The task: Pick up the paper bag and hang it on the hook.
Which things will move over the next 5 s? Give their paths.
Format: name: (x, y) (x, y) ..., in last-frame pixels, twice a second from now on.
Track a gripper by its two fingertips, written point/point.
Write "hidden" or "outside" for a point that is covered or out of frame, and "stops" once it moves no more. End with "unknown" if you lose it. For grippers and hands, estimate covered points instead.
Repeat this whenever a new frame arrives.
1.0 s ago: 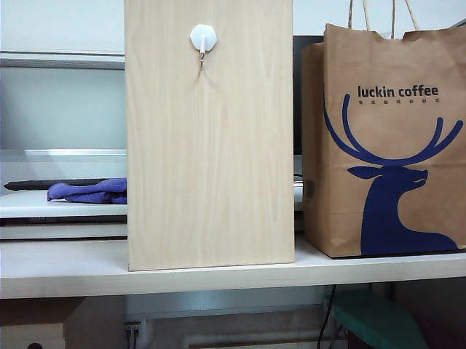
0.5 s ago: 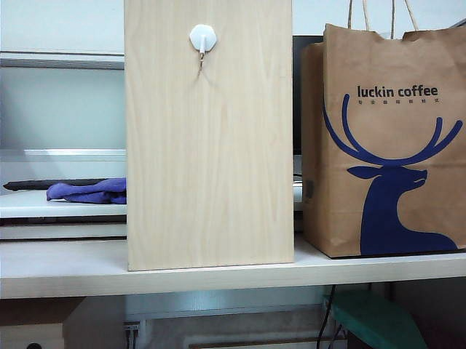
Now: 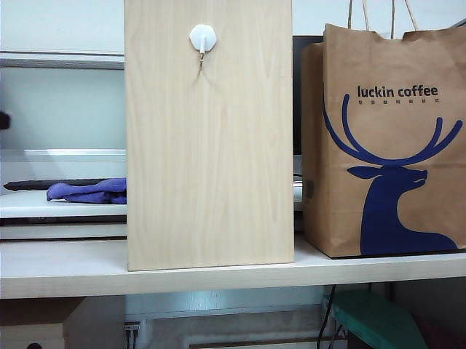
brown paper bag: (387, 142) (387, 142) (387, 142) (387, 142) (387, 138) (383, 121) (379, 123) (290, 190) (228, 203) (216, 230) (217, 253)
robot's left gripper: (16, 116)/(16, 116) (33, 110)/(33, 110) stops
robot's right gripper: outside outside outside outside (348, 29)/(373, 33) (364, 10)/(366, 10) outside outside (191, 11)/(194, 13) (171, 56)/(175, 57) (174, 103)/(177, 104)

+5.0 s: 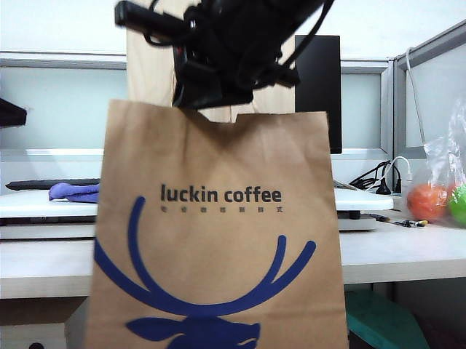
brown paper bag: (217, 254) (211, 270) (204, 276) stops
robot's left gripper: (32, 111)/(32, 111) (32, 110)/(32, 110) (32, 111)/(32, 111) (14, 116)/(14, 116) outside outside stops
robot's right gripper: (175, 105)/(179, 106) (175, 130)/(179, 131) (170, 86)/(213, 99) outside outside outside outside outside outside outside outside

